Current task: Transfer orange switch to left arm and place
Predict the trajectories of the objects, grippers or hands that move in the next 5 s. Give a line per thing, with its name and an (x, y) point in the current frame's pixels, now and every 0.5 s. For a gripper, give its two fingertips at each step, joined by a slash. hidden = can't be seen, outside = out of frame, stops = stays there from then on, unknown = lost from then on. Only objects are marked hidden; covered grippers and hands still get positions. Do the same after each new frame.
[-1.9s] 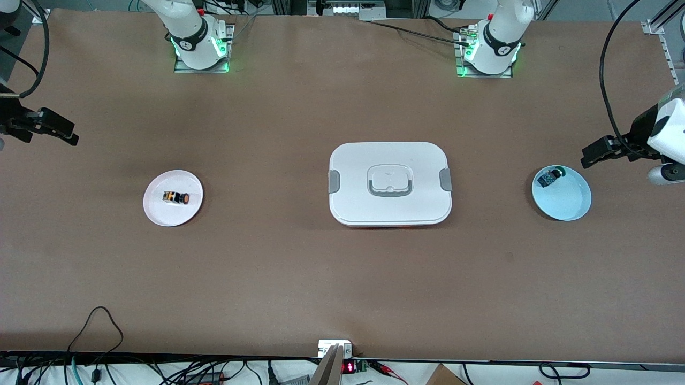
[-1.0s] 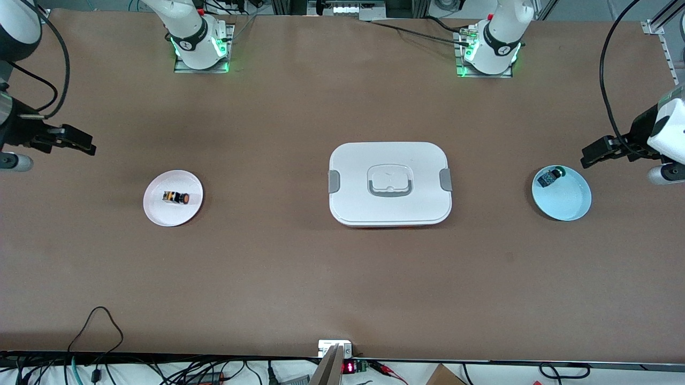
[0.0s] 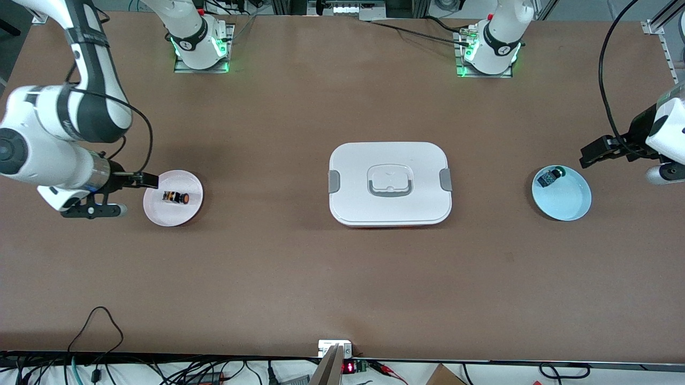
orange and black switch: (177, 198) (177, 198) (177, 198) (177, 198) (177, 198) (177, 198) (174, 197) (163, 194) (158, 188) (165, 179) (211, 167)
robot's left gripper: (582, 164)/(625, 158) (577, 163)/(620, 158) (577, 163)/(620, 158) (577, 163)/(619, 158) (575, 163)/(618, 158) (575, 163)/(618, 158) (575, 163)/(618, 158) (569, 162)/(612, 159) (555, 168)/(598, 166) (550, 162)/(583, 159) (505, 158)/(522, 154)
robot's right gripper: (122, 186)/(155, 186) (144, 188)/(173, 188) (156, 193)/(183, 193) (158, 195)/(185, 196) (160, 198)/(187, 199) (164, 198)/(187, 199) (166, 200)/(187, 199) (151, 198)/(174, 195) (145, 195)/(170, 191) (159, 189)/(185, 180) (204, 176)/(229, 159)

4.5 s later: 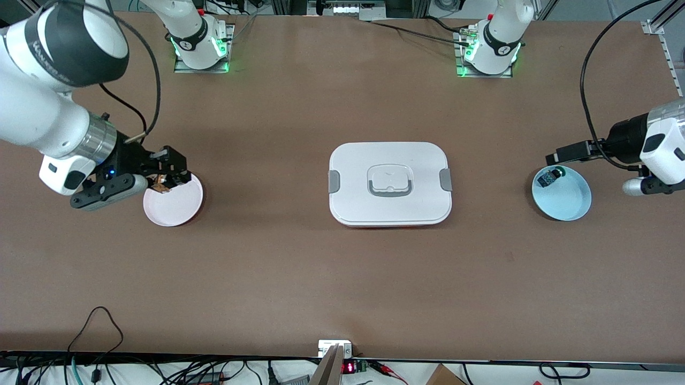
orange and black switch: (166, 179) (213, 166) (260, 153) (290, 149) (314, 157) (344, 151) (366, 148) stops
robot's left gripper: (549, 162)/(580, 159) (503, 159)/(519, 154) (483, 174)/(485, 154) (474, 184)/(465, 161) (425, 180)/(420, 167) (390, 175)/(390, 168) (380, 168)/(382, 162) (378, 146)/(381, 142) (379, 144)/(382, 143) (374, 143)/(378, 145) (364, 144)/(369, 145)
robot's right gripper: (161, 188)/(186, 179) (207, 176)/(233, 159) (258, 173)/(280, 144) (293, 168)/(303, 133) (320, 175)/(323, 140) (355, 168)/(355, 133) (377, 163)/(377, 129) stops

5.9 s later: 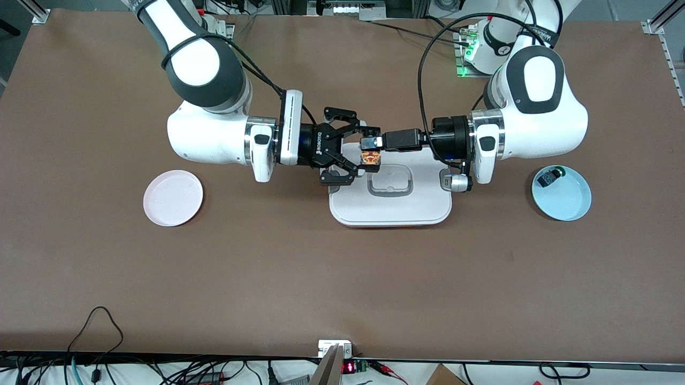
orange and black switch: (370, 151) (371, 152) (387, 155) (447, 165) (508, 174) (557, 182) (583, 188) (570, 190) stops
robot's left gripper: (360, 144)/(363, 146) (361, 145)/(364, 147) (367, 150)/(369, 151) (418, 161)/(421, 163) (500, 171)/(507, 172) (578, 178)/(590, 178) (575, 185)/(587, 184) (561, 189)/(572, 189) (562, 195)/(579, 195) (619, 200)/(655, 199) (632, 177)/(678, 175)
robot's right gripper: (379, 167)/(380, 133) (377, 170)/(378, 129) (376, 172)/(377, 127) (357, 189)/(361, 144) (297, 220)/(308, 179) (264, 213)/(278, 185) (231, 190)/(253, 177) (174, 165)/(204, 158) (78, 148)/(123, 148) (27, 147)/(69, 155) (39, 150)/(79, 156)

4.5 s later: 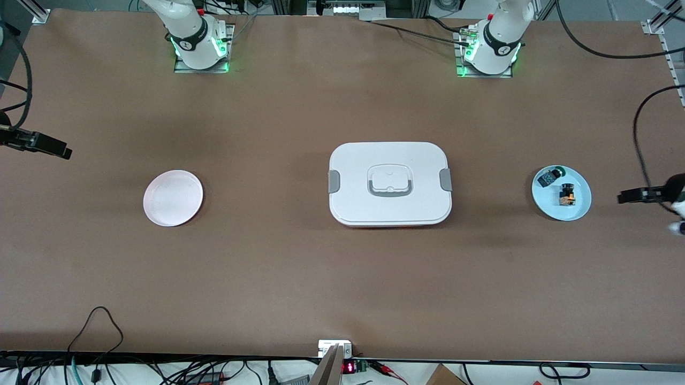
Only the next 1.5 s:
robot's left gripper: (622, 199)/(660, 199) (630, 176)/(677, 174) (608, 173)/(653, 173) (572, 163)/(616, 164)

